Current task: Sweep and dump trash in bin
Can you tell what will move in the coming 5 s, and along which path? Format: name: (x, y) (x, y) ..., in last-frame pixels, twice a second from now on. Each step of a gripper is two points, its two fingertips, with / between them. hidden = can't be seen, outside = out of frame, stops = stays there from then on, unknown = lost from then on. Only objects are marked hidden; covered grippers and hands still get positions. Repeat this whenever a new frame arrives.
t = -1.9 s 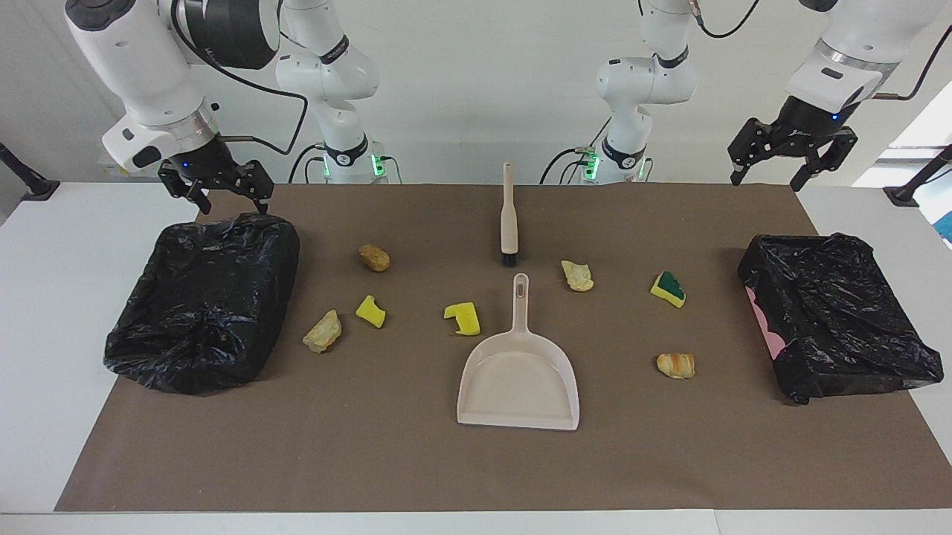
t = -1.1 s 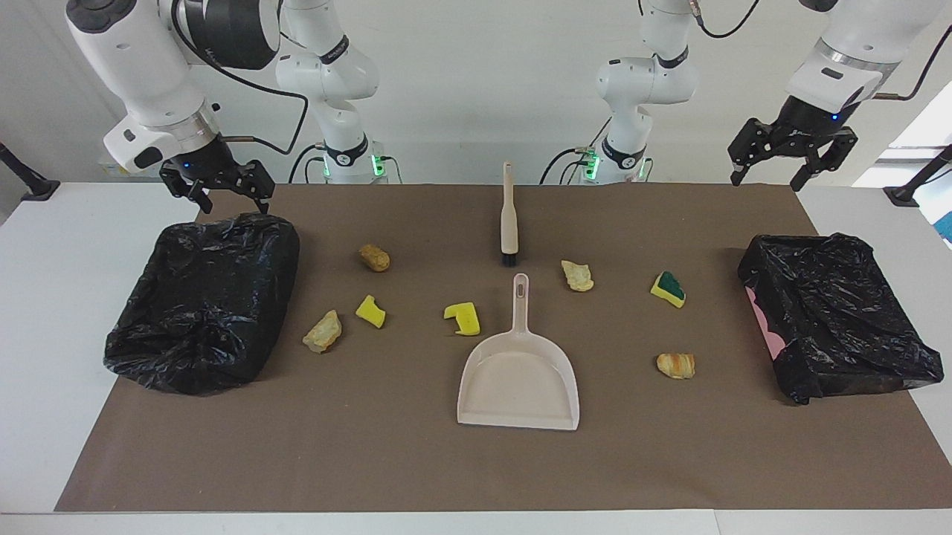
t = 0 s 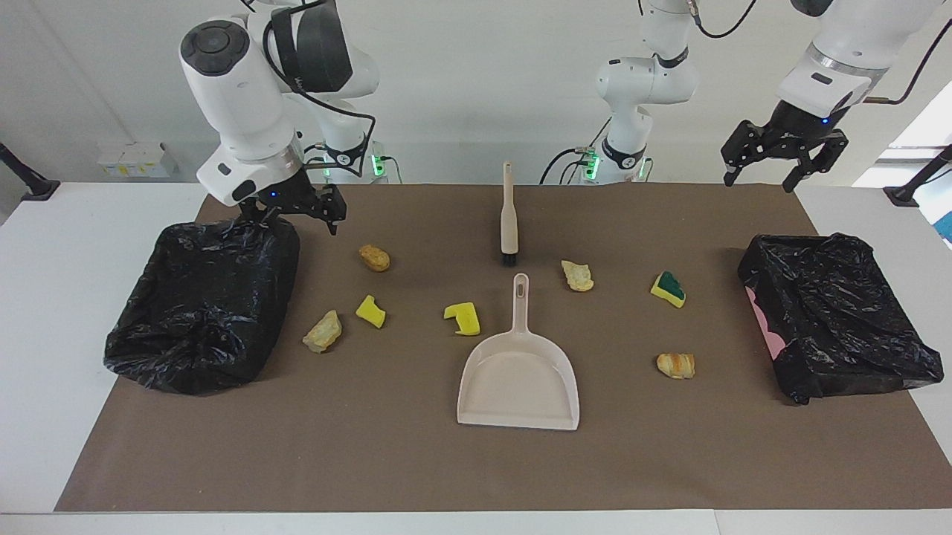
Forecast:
beige dustpan: (518, 374) (518, 374) (518, 374) (518, 374) (518, 374) (518, 374) (506, 383) (506, 370) (506, 341) (512, 317) (512, 299)
beige hand brush: (509, 220) (509, 220) (509, 220) hidden hidden hidden hidden hidden (515, 223) (534, 232) (572, 242)
robot's left gripper: (733, 182)/(788, 187) (694, 182)/(747, 189) (584, 187)/(628, 194) (536, 183)/(574, 191) (509, 180)/(544, 185) (497, 184)/(531, 189) (495, 183)/(527, 188) (497, 184)/(523, 188) (505, 187)/(514, 188) (520, 198)/(530, 198) (564, 206)/(575, 206)
robot's right gripper: (280, 234)/(332, 232) (342, 270)/(392, 269) (418, 280)/(464, 280) (485, 304)/(529, 308) (504, 308)/(544, 310) (507, 308)/(530, 310) (503, 314)/(517, 316) (481, 297)/(496, 296) (449, 286)/(461, 278) (442, 287)/(449, 275) (445, 281)/(449, 268)

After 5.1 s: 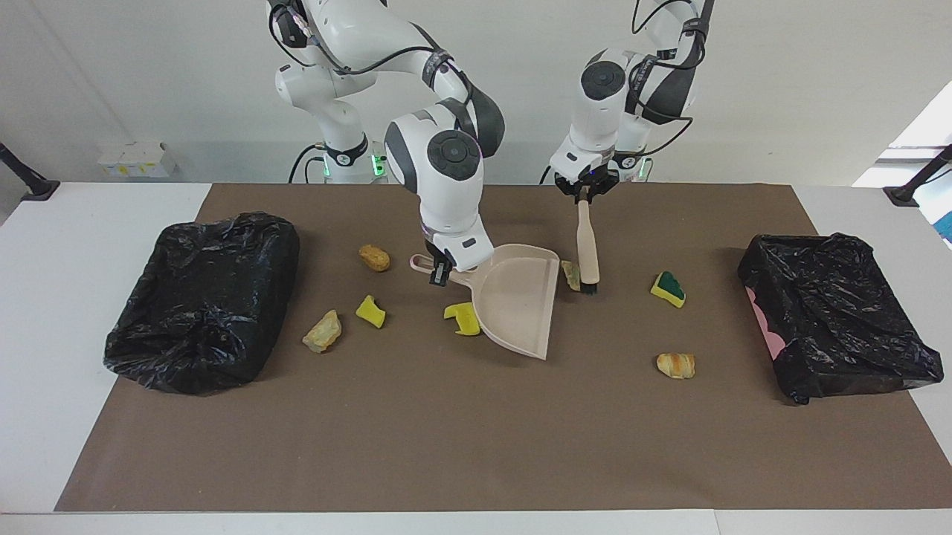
beige dustpan: (510, 296) (514, 287) stops
beige hand brush: (586, 245) (648, 256) (683, 267) (683, 273) (632, 272) (580, 267) (578, 277) (632, 308) (700, 341) (718, 351) (658, 330)
pale bread piece with golden crust: (577, 275) (577, 275) (577, 275) (575, 275) (570, 275) (544, 276) (525, 276) stops
green and yellow sponge piece: (668, 288) (668, 288) (668, 288) (652, 287) (611, 284) (562, 277) (546, 283) (554, 293) stops
striped croissant piece: (675, 364) (675, 364) (675, 364) (675, 364) (675, 364) (675, 364) (675, 364) (675, 364) (675, 364) (667, 360) (627, 338)
robot's left gripper: (579, 202)/(589, 201) (632, 211)/(643, 209) (679, 225)/(690, 223) (677, 233)/(687, 231) (635, 233)/(645, 232) (567, 223)/(577, 224) (550, 228)/(560, 229) (618, 262)/(629, 262) (718, 292)/(730, 294) (734, 304)/(746, 309) (681, 287)/(691, 293)
robot's right gripper: (442, 282)/(445, 269) (451, 279)/(453, 267) (459, 278)/(460, 266) stops

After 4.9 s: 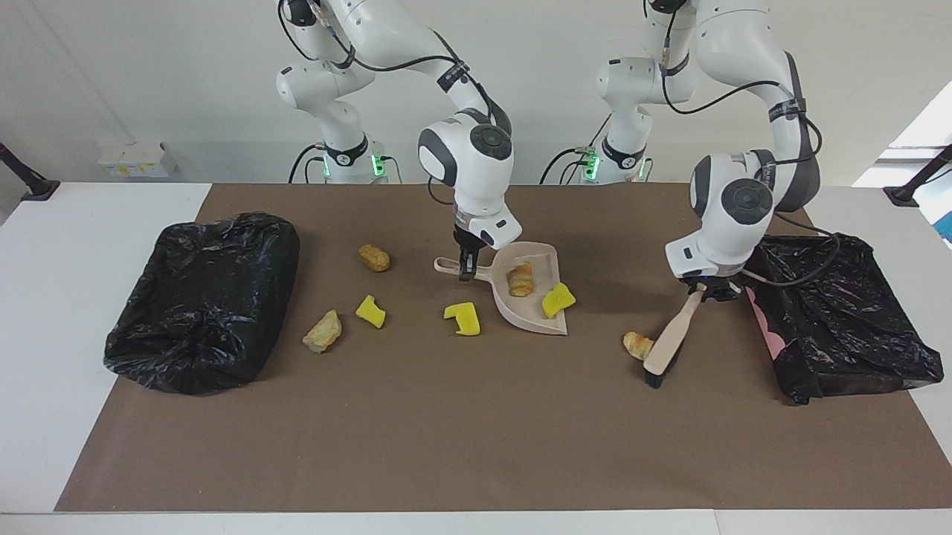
beige dustpan: (521, 285) (519, 290) (518, 290) (510, 287) (467, 285) (388, 280) (279, 274) (194, 264) (153, 260) (137, 245) (126, 226)
beige hand brush: (671, 337) (597, 296) (565, 285) (584, 272) (588, 238) (538, 217) (508, 202) stops
pale bread piece with golden crust: (521, 281) (520, 284) (506, 281) (496, 279) (454, 276) (378, 270) (272, 261) (190, 251) (164, 254) (205, 271) (207, 272)
green and yellow sponge piece: (558, 299) (542, 302) (513, 303) (506, 300) (462, 299) (380, 296) (266, 291) (179, 279) (145, 281) (162, 291) (166, 307)
striped croissant piece: (640, 346) (570, 304) (537, 299) (533, 296) (493, 294) (418, 288) (309, 282) (226, 276) (192, 284) (198, 291) (198, 293)
robot's left gripper: (692, 292)/(704, 298) (620, 257)/(629, 263) (575, 243)/(585, 247) (588, 228)/(598, 230) (586, 195)/(597, 195) (526, 181)/(535, 180) (491, 167)/(500, 166) (490, 171)/(499, 171) (490, 171)/(499, 171) (485, 173)/(508, 171) (498, 206)/(535, 207)
robot's right gripper: (464, 280)/(465, 270) (463, 286)/(464, 275) (459, 288)/(460, 277) (453, 291)/(452, 280) (409, 288)/(408, 277) (316, 284)/(318, 271) (193, 277)/(199, 265) (94, 254)/(102, 241) (47, 237)/(56, 224) (41, 210)/(50, 196) (20, 177)/(30, 164)

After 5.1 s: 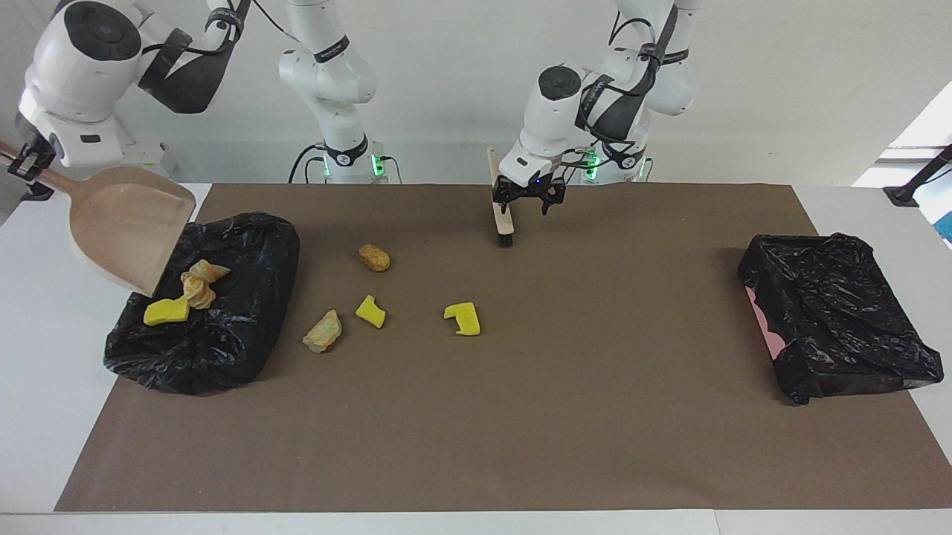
beige dustpan: (125, 223) (203, 240) (301, 272) (379, 318) (437, 348) (485, 367) (509, 380) stops
robot's left gripper: (505, 213)/(542, 213) (590, 247)/(634, 252) (686, 206)/(739, 212) (737, 172)/(794, 177) (756, 164)/(814, 171) (755, 164)/(813, 171) (758, 161)/(816, 167) (751, 159)/(809, 166) (754, 160)/(812, 166) (708, 195)/(766, 203) (609, 252)/(661, 264)
robot's right gripper: (24, 178)/(35, 165) (112, 210)/(120, 197) (224, 245)/(232, 233) (316, 279)/(326, 269) (389, 293)/(402, 287) (458, 303)/(472, 301) (502, 316)/(517, 316) (486, 298)/(529, 299) (488, 239)/(528, 237) (489, 191)/(524, 187) (486, 180)/(515, 178)

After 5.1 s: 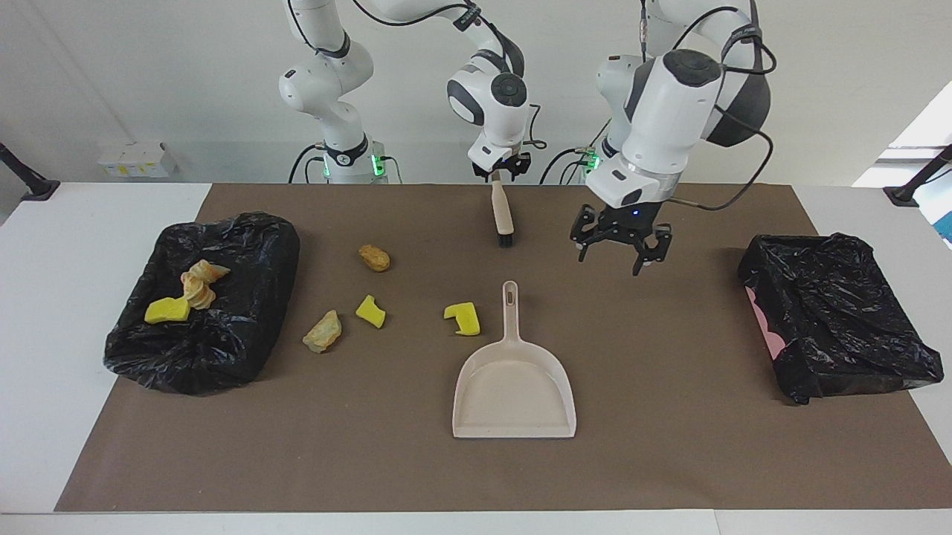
beige dustpan: (513, 383) (513, 383) (513, 383) (513, 383) (512, 385) (523, 392) (545, 377) (567, 352) (579, 329) (567, 302) (556, 293)
beige hand brush: (501, 204) (500, 205) (484, 206) (446, 210) (375, 232) (352, 232) (374, 251) (410, 269) (443, 278) (452, 279) (496, 271)
brown potato-like lump: (375, 257) (375, 257) (375, 257) (375, 257) (375, 257) (375, 257) (397, 266) (434, 274) (467, 276) (476, 275) (525, 265)
notched yellow sponge piece: (464, 317) (464, 317) (464, 317) (464, 317) (464, 317) (464, 317) (464, 317) (465, 317) (467, 317) (477, 319) (509, 325)
robot's left gripper: (582, 260)/(631, 273) (509, 293)/(552, 303) (488, 301)/(530, 308) (501, 309)/(529, 312) (511, 313)/(530, 315) (528, 321)/(542, 323) (574, 307)/(589, 313) (624, 289)/(636, 299) (644, 287)/(652, 299) (632, 276)/(637, 287) (621, 272)/(625, 283)
robot's right gripper: (488, 180)/(512, 179) (492, 180)/(506, 180) (490, 179)/(500, 180) (452, 177)/(462, 179) (392, 197)/(401, 201) (364, 192)/(373, 197) (388, 220)/(397, 223) (422, 237)/(432, 240) (443, 243)/(453, 244) (447, 243)/(457, 244) (488, 238)/(499, 237)

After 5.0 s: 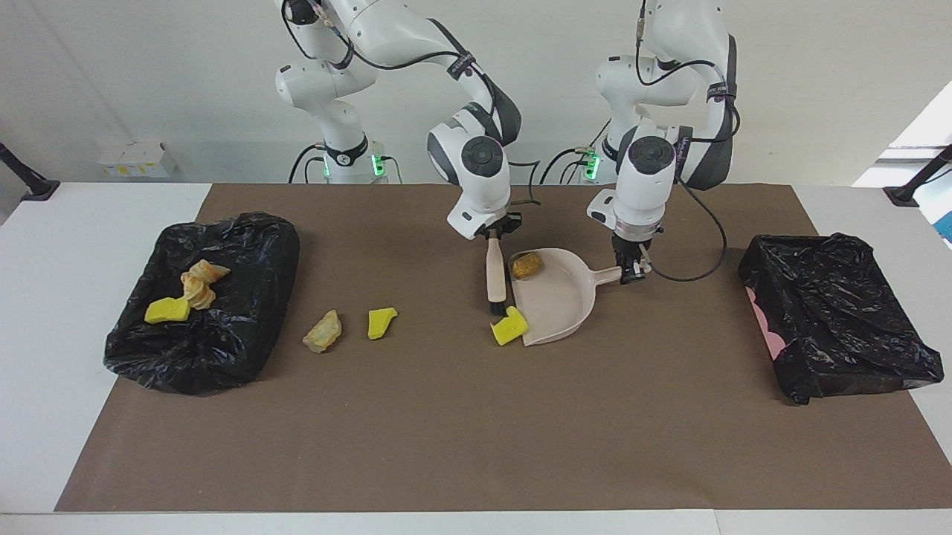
beige hand brush: (495, 270) (518, 277) (443, 289) (359, 304) (320, 308) (351, 307) (406, 301) (472, 287) (520, 270) (525, 261) (510, 263)
brown potato-like lump: (525, 265) (537, 272) (534, 273) (534, 273) (533, 273) (533, 273) (533, 273) (533, 273) (544, 271) (556, 270) (553, 272)
pale bread wedge: (323, 331) (323, 331) (323, 331) (323, 331) (323, 330) (357, 327) (413, 322) (482, 310) (534, 296) (546, 292) (538, 296)
small yellow sponge piece: (381, 321) (381, 321) (381, 321) (381, 321) (381, 321) (393, 319) (433, 313) (500, 305) (552, 301) (567, 298) (561, 294)
notched yellow sponge piece: (509, 325) (517, 327) (490, 324) (488, 317) (488, 317) (488, 317) (488, 317) (524, 318) (560, 318) stops
robot's right gripper: (488, 238)/(498, 237) (513, 241)/(524, 240) (443, 248)/(454, 249) (363, 261)/(374, 263) (320, 265)/(331, 267) (343, 271)/(354, 272) (403, 264)/(413, 265) (465, 257)/(475, 255) (511, 240)/(520, 237) (515, 232)/(525, 229) (484, 225)/(494, 223)

